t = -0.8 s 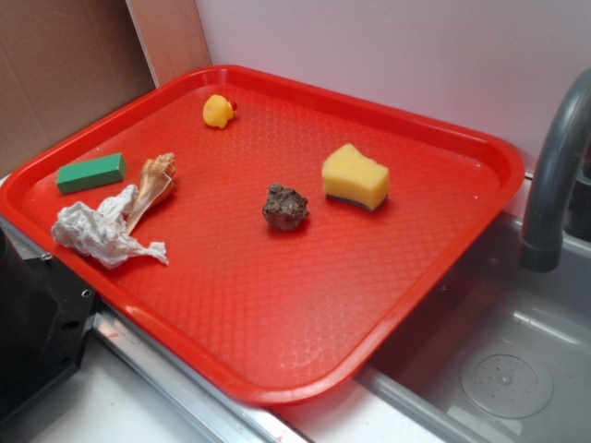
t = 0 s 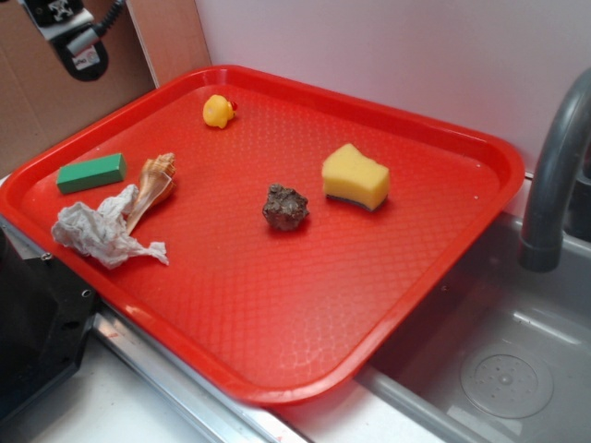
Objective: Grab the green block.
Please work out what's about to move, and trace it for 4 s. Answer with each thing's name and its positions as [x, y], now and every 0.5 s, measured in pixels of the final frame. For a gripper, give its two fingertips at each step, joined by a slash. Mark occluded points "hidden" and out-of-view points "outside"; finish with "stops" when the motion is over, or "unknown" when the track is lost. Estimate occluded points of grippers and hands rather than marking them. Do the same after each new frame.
green block: [91, 173] [91, 173] [91, 173] [91, 173] [88, 174] [88, 174] [89, 175] [85, 158] [115, 55]
robot's right gripper: [70, 39]/[101, 70] [73, 68]/[77, 96] [78, 91]/[80, 133] [111, 133]/[109, 170] [125, 151]/[123, 186] [120, 167]/[120, 203] [109, 177]/[120, 205] [102, 179]/[112, 194] [146, 57]/[170, 67]

